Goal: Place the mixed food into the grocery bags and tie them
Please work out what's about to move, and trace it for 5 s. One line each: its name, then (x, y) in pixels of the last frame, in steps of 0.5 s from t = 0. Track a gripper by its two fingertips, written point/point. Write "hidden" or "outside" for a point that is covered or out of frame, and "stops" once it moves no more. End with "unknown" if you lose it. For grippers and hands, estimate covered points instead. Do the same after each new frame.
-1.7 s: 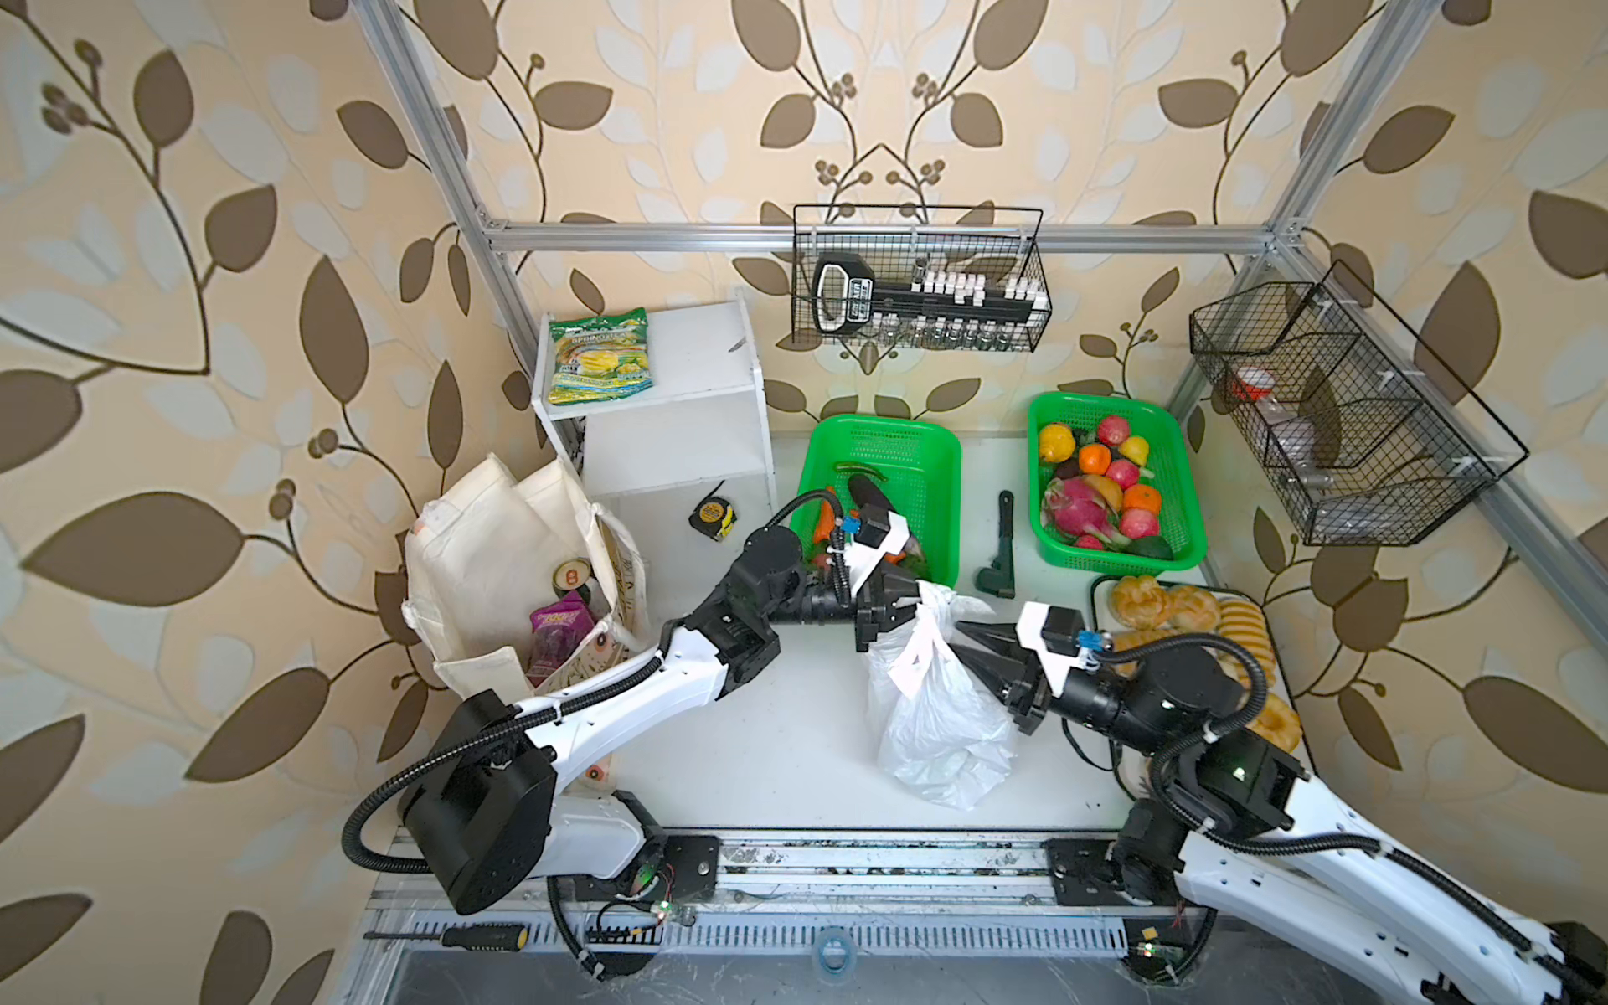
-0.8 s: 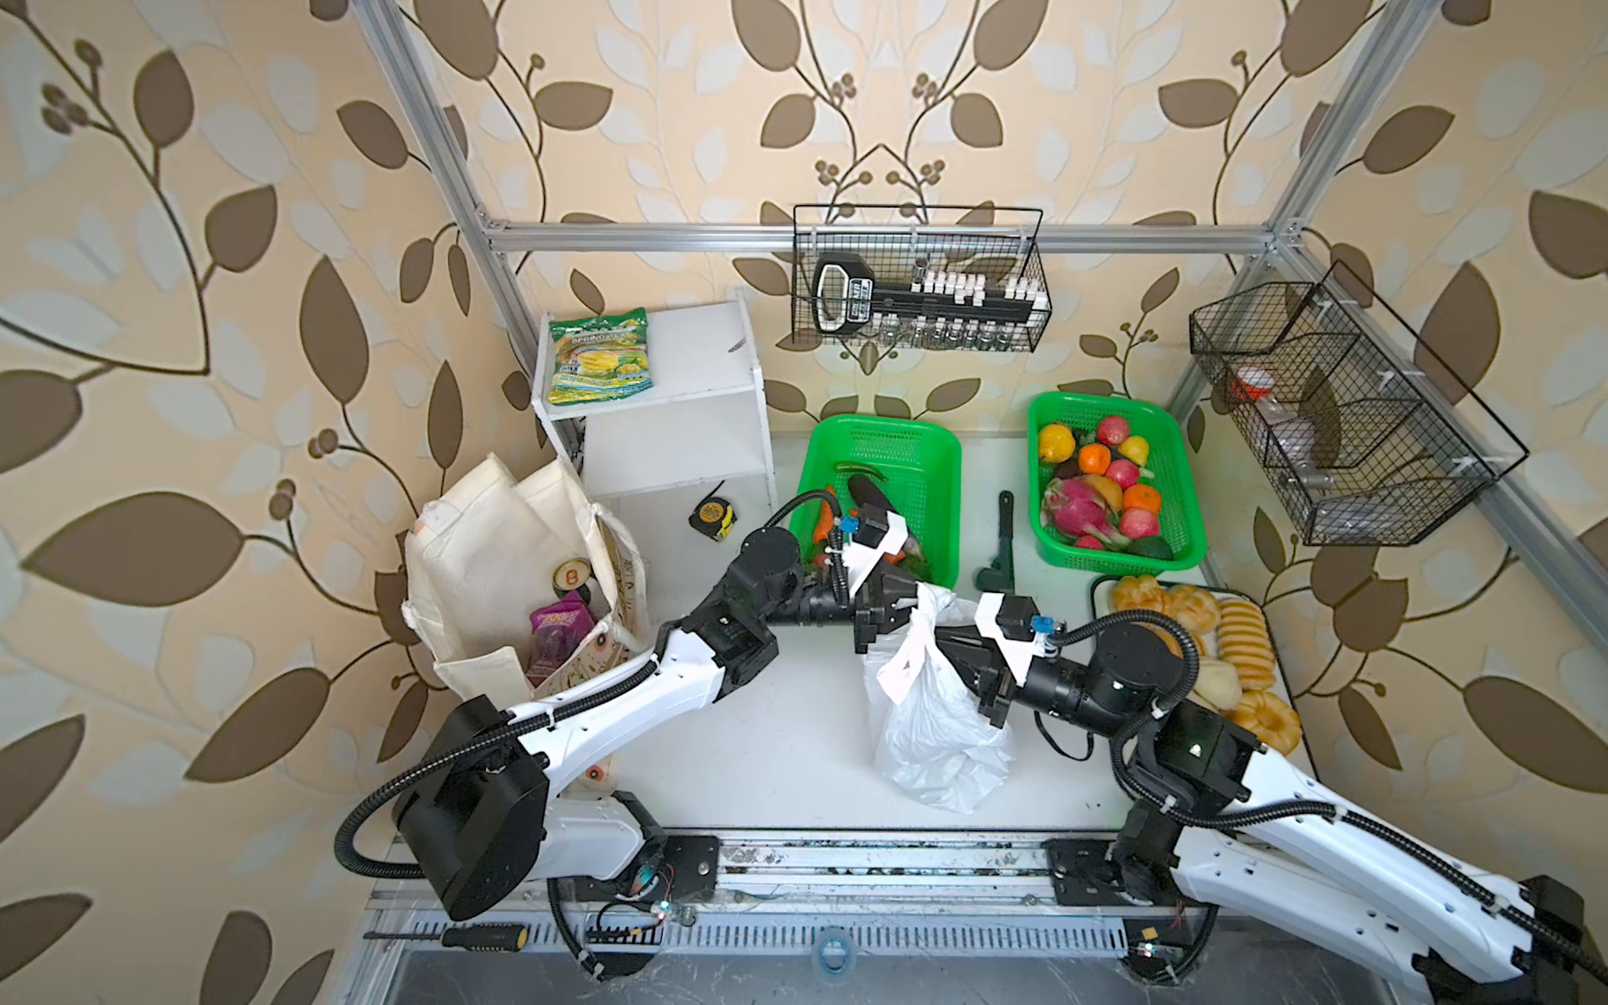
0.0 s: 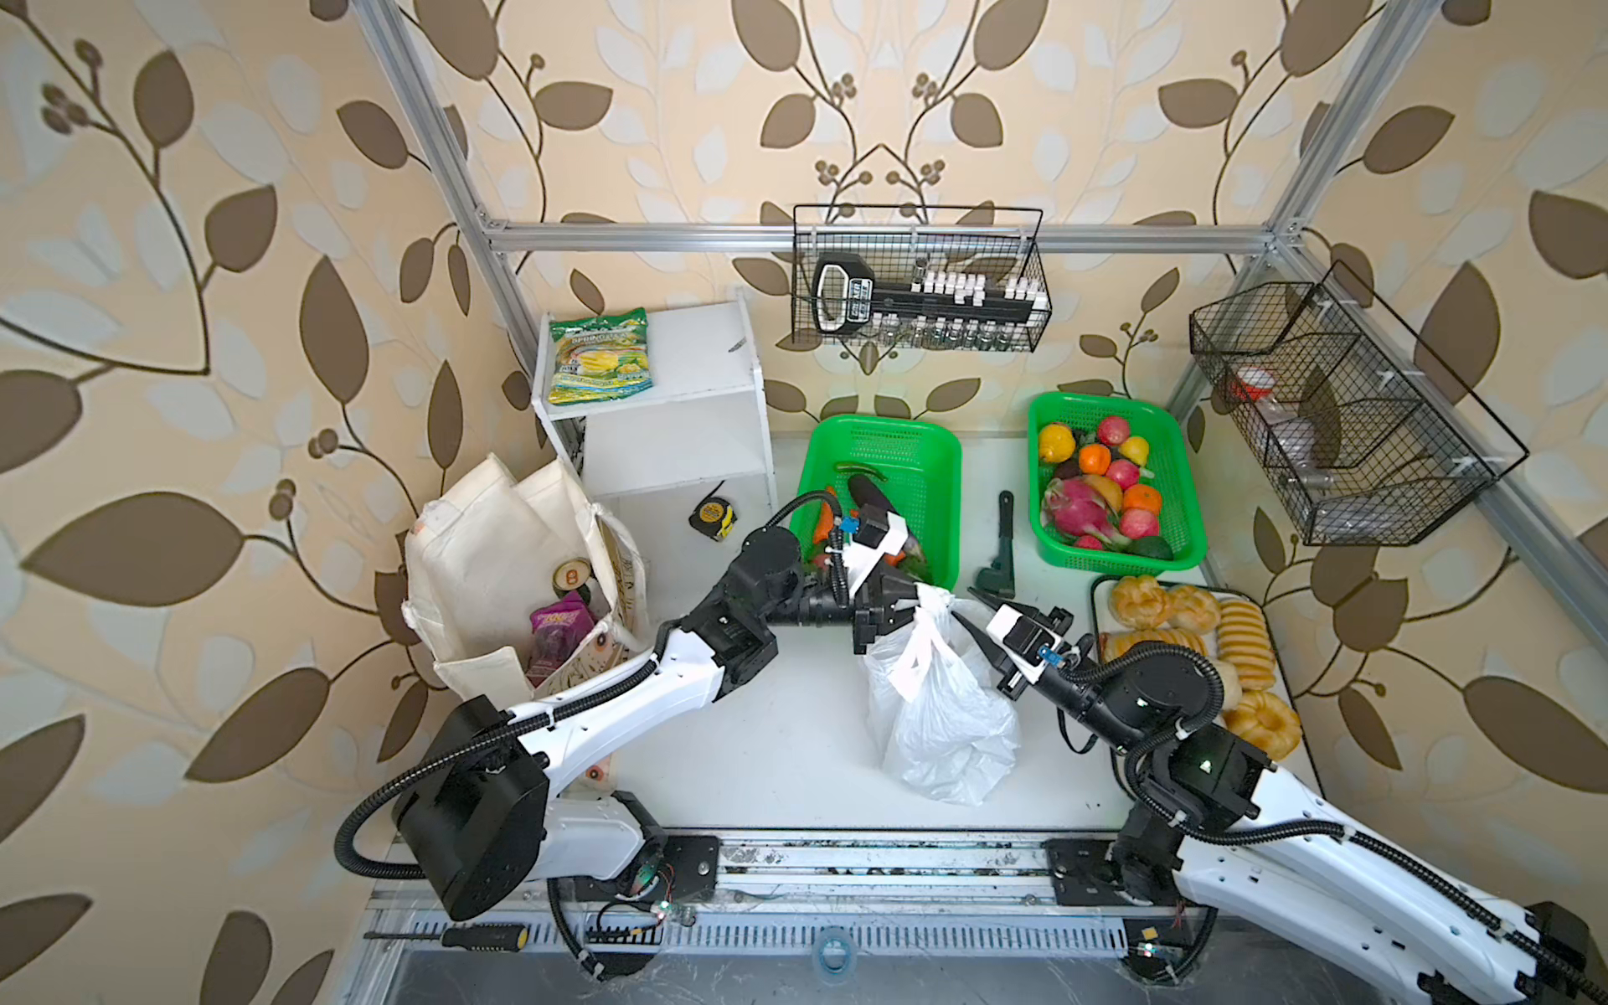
robot's right gripper: (954, 612)/(968, 592) (944, 616)/(956, 597) (945, 609)/(949, 604) (950, 605)/(950, 604) (959, 601)/(960, 600) (967, 604)/(968, 603) (990, 592)/(991, 591) (991, 593)/(991, 592) (1005, 593)/(1027, 573) (991, 634)/(1005, 610) (963, 668)/(981, 652)

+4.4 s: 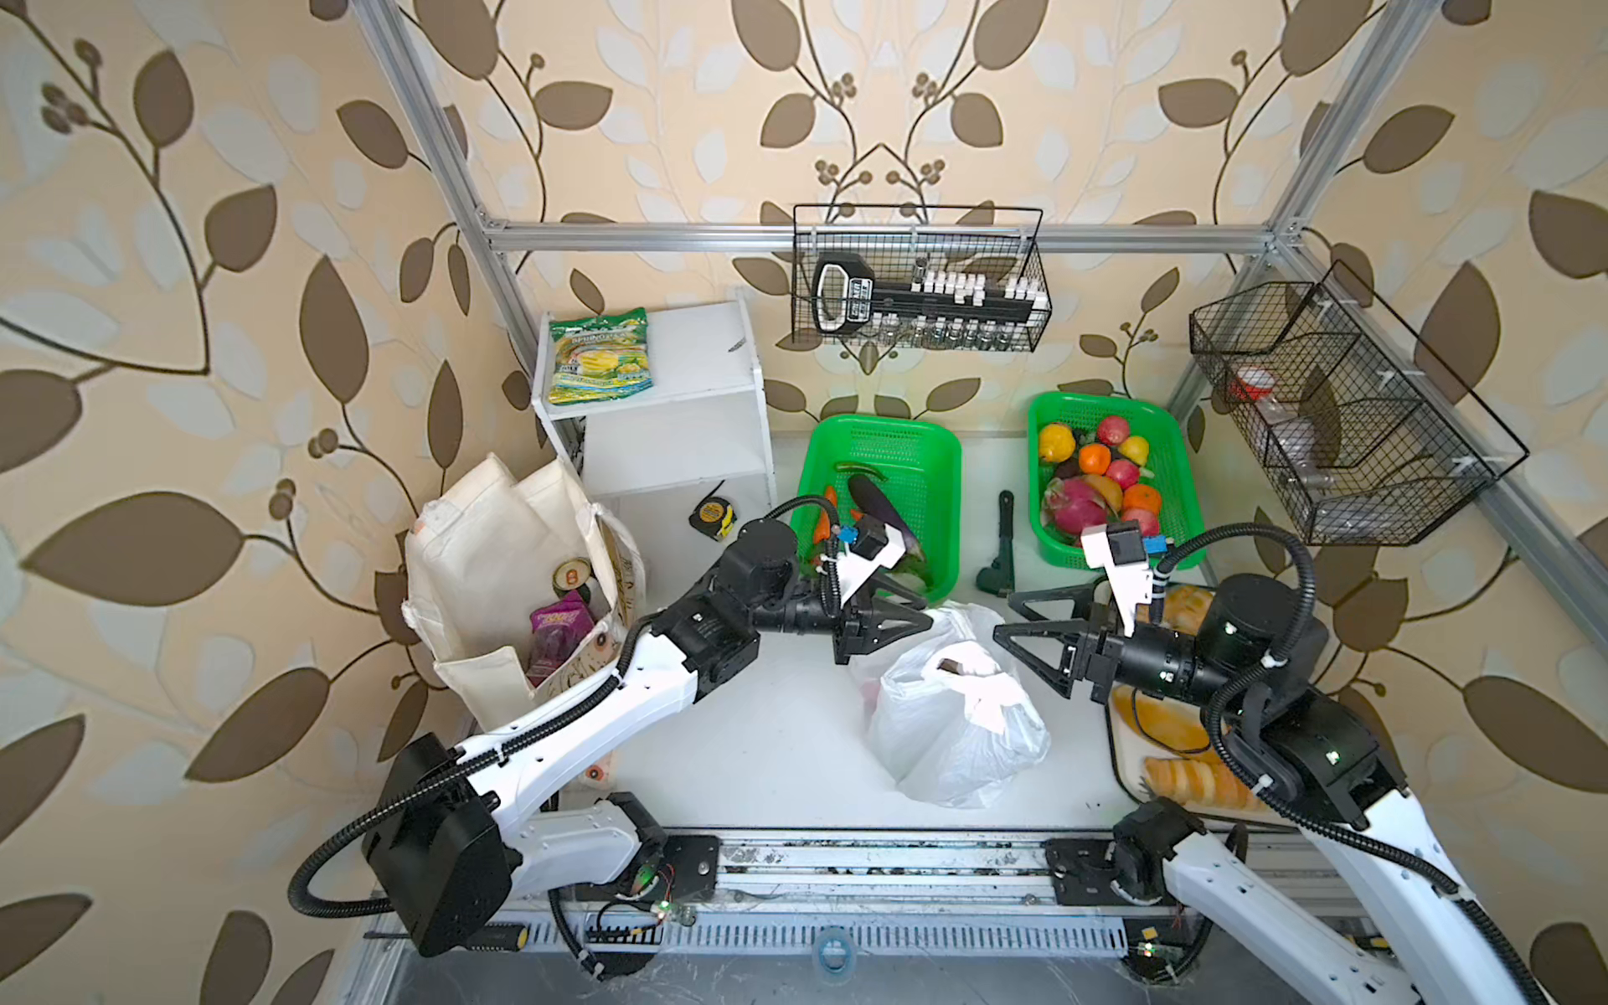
robot's left gripper: (927, 606)/(931, 623) (934, 611)/(937, 624) (939, 620)/(941, 632) (933, 609)/(939, 636) (950, 655)/(953, 688) (941, 629)/(950, 652) (931, 623)/(943, 665) (930, 631)/(940, 664) (942, 641)/(947, 660) (920, 618)/(934, 672) (924, 609)/(940, 667)
robot's right gripper: (995, 630)/(1009, 602) (966, 670)/(983, 652) (959, 657)/(977, 645) (971, 643)/(975, 640) stops

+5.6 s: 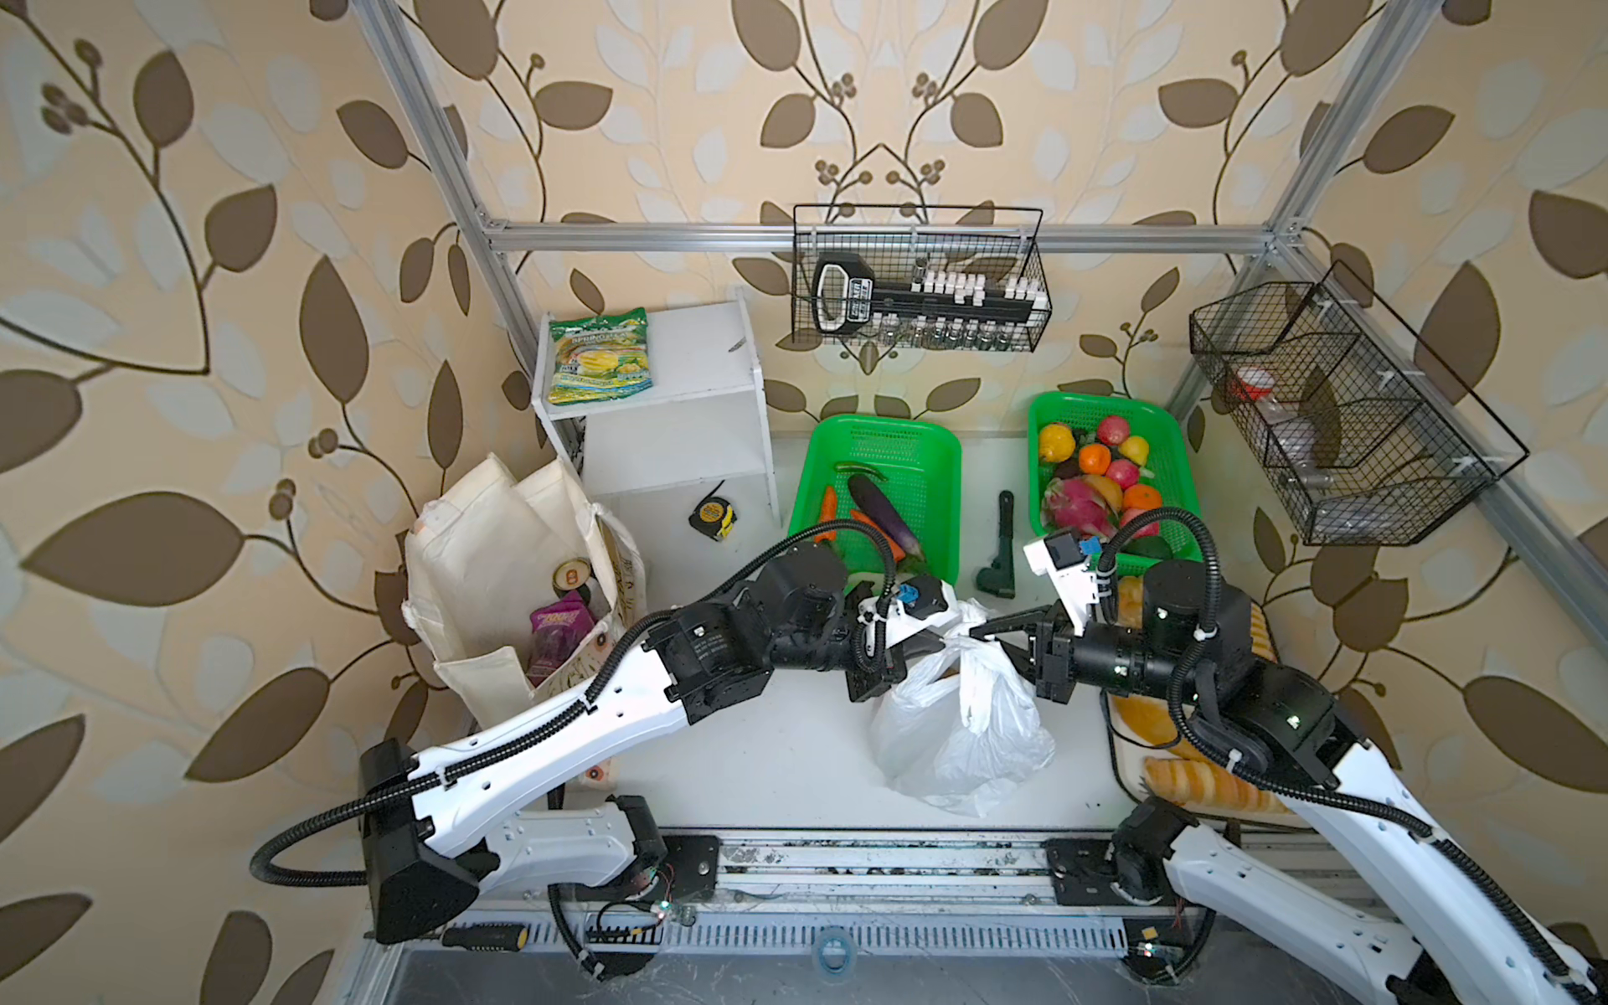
robot's left gripper: (940, 645)/(940, 646) (971, 654)/(971, 655) (997, 647)/(997, 648) (1012, 634)/(1012, 635) (1017, 632)/(1017, 633) (1024, 630)/(1025, 631) (1026, 631)/(1026, 632) (1026, 635)/(1026, 636) (1024, 636)/(1024, 636) (1012, 622)/(1019, 642) (979, 617)/(997, 670)
robot's right gripper: (971, 634)/(973, 631) (968, 642)/(971, 638) (975, 639)/(980, 631) (1012, 621)/(1034, 602) (1031, 622)/(1032, 622) (988, 657)/(988, 656) (1023, 659)/(1032, 649) (1017, 656)/(1041, 625) (1016, 643)/(1022, 634) (1020, 639)/(1021, 638) (1028, 629)/(1029, 628)

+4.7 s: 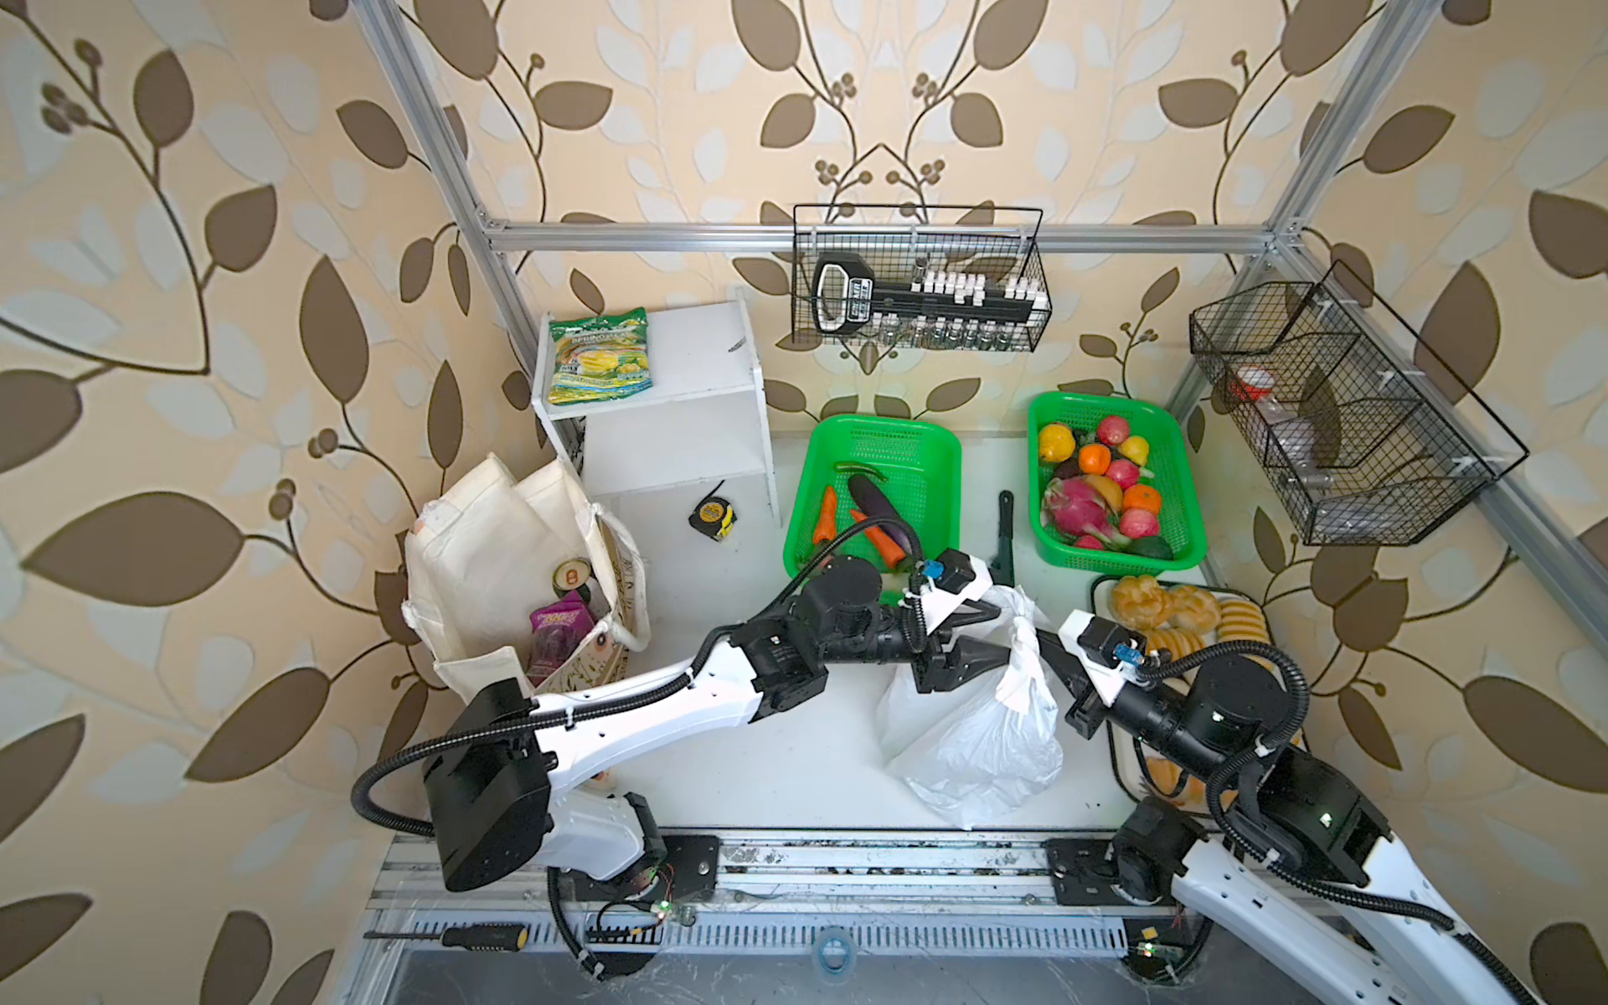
white plastic bag: (975, 716) (977, 709) (979, 709) (980, 709) (980, 709) (975, 708) (962, 703) (951, 693) stops
robot's left gripper: (1000, 616)/(1014, 654) (968, 634)/(985, 690) (971, 666)/(990, 725) (990, 664)/(1010, 725) (1017, 658)/(1036, 716) (987, 652)/(987, 653) (939, 629)/(939, 629) (870, 623)/(870, 624) (801, 644)/(801, 645) (822, 651)/(823, 652) (825, 650)/(825, 651)
robot's right gripper: (1024, 634)/(1025, 633) (1028, 628)/(1029, 627) (1027, 628)/(1027, 627) (1027, 627)/(1028, 626) (1028, 626)/(1029, 625) (1034, 627)/(1035, 626) (1052, 622)/(1052, 622) (1069, 619)/(1070, 618) (1050, 636)/(1051, 636) (1031, 634)/(1059, 637) (1023, 617)/(1041, 635)

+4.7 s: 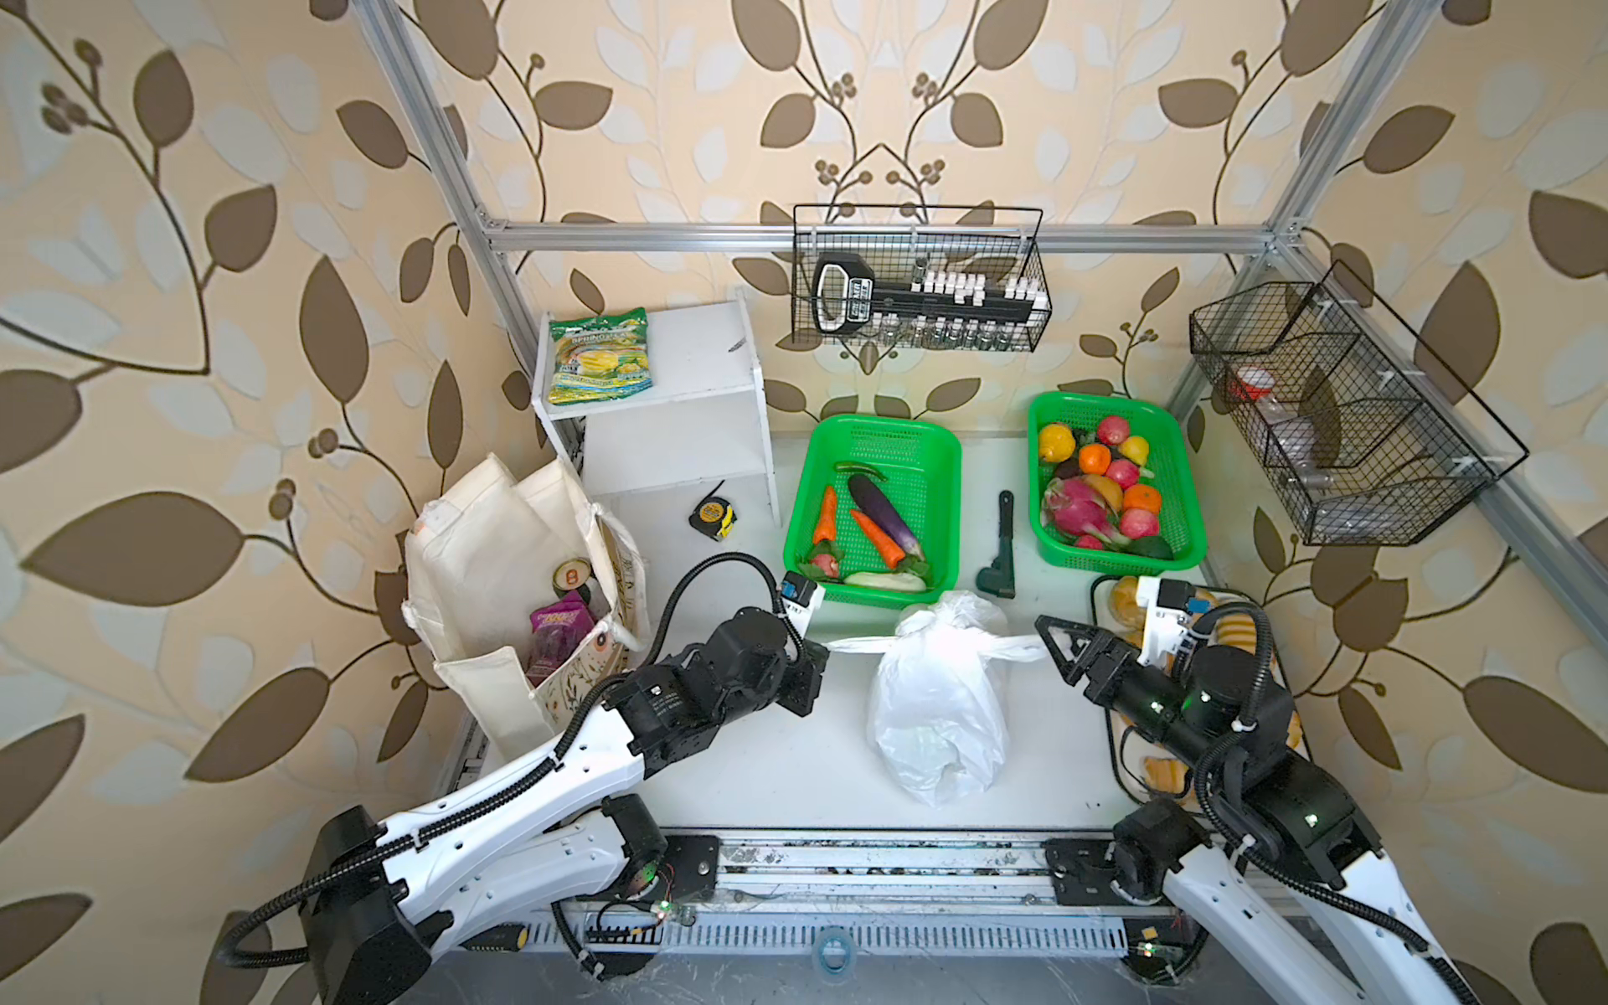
white plastic bag: (940, 693) (940, 693) (943, 692) (945, 692) (942, 695) (930, 698) (922, 688) (923, 696) (925, 702) (924, 703) (906, 687)
robot's left gripper: (825, 652)/(826, 653) (826, 649)/(826, 650) (812, 639)/(845, 659) (841, 614)/(881, 669) (856, 640)/(856, 641) (822, 685)/(822, 685) (810, 660)/(810, 660) (770, 648)/(804, 659) (851, 604)/(901, 645) (909, 642)/(951, 701) (926, 672)/(926, 674)
robot's right gripper: (1039, 621)/(1064, 634) (1021, 628)/(1031, 639) (1038, 631)/(1038, 632) (1037, 631)/(1038, 631) (1046, 618)/(1047, 618) (1035, 658)/(1036, 658) (1047, 642)/(1048, 642) (1054, 627)/(1079, 634) (1091, 607)/(1129, 621) (1082, 612)/(1120, 626) (1078, 613)/(1116, 627)

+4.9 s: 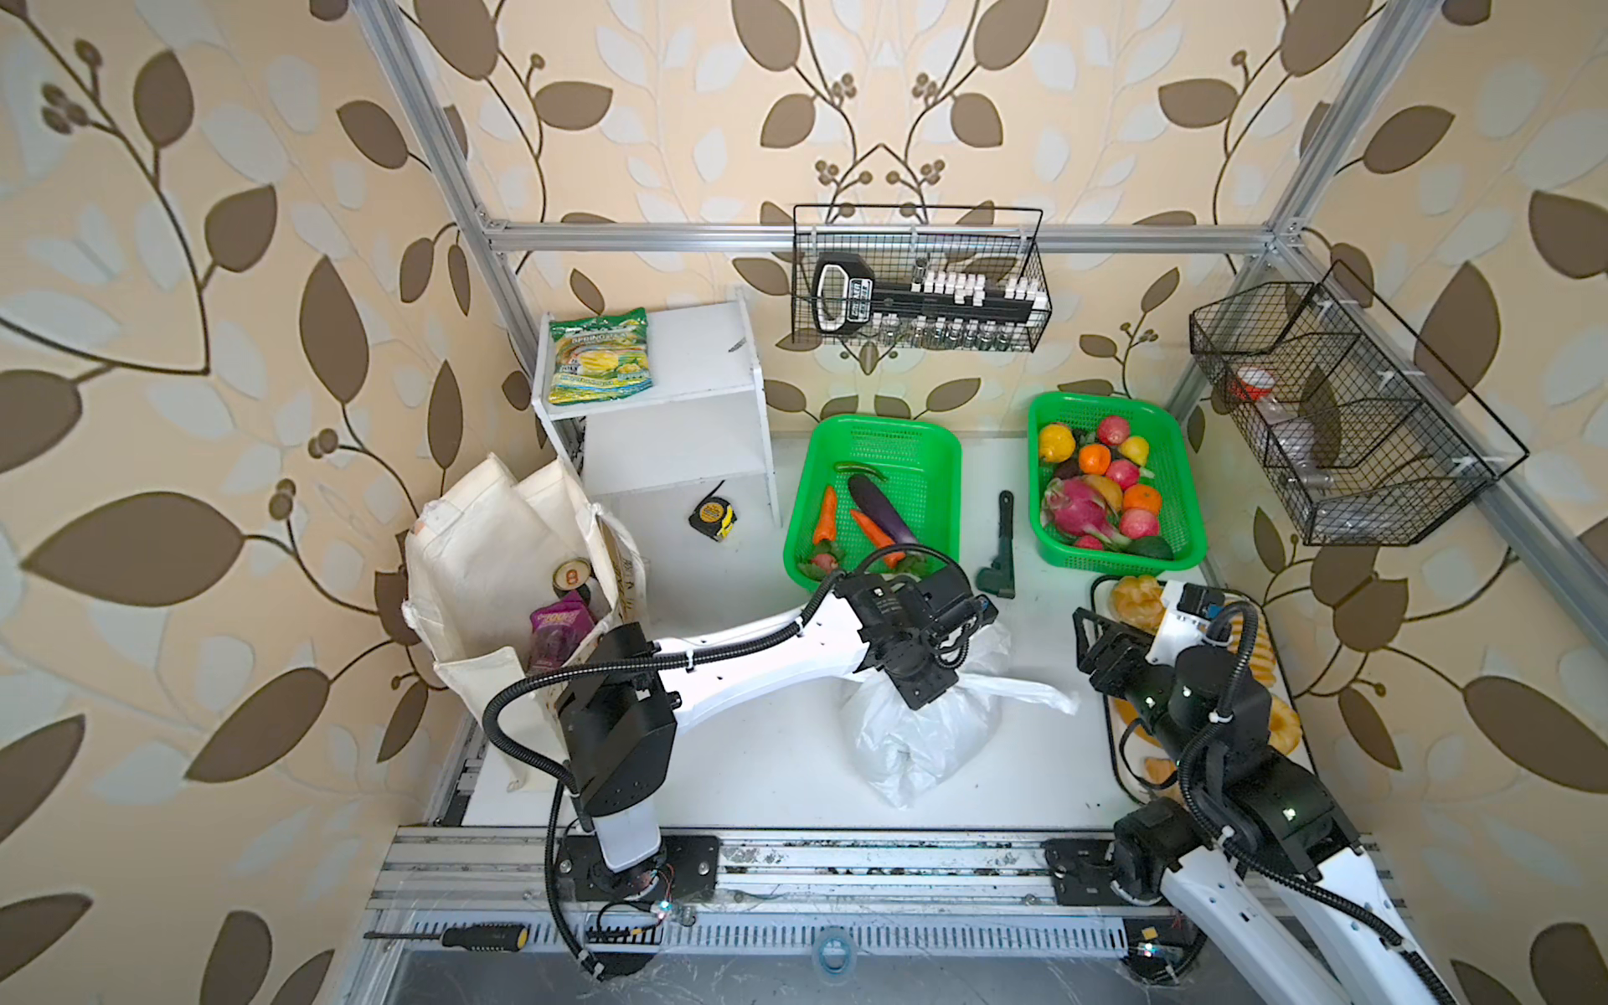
white plastic bag: (922, 703) (804, 579) (682, 490) (519, 500) (510, 549) (540, 573) (543, 580) stops
robot's left gripper: (925, 676)/(926, 677) (835, 569)/(837, 570) (663, 455)/(664, 456) (458, 440)/(460, 440) (523, 520)/(525, 520) (536, 544)/(541, 543) (511, 567)/(539, 555) (512, 560)/(546, 540) (525, 578)/(559, 553) (499, 530)/(539, 503) (537, 584)/(569, 559)

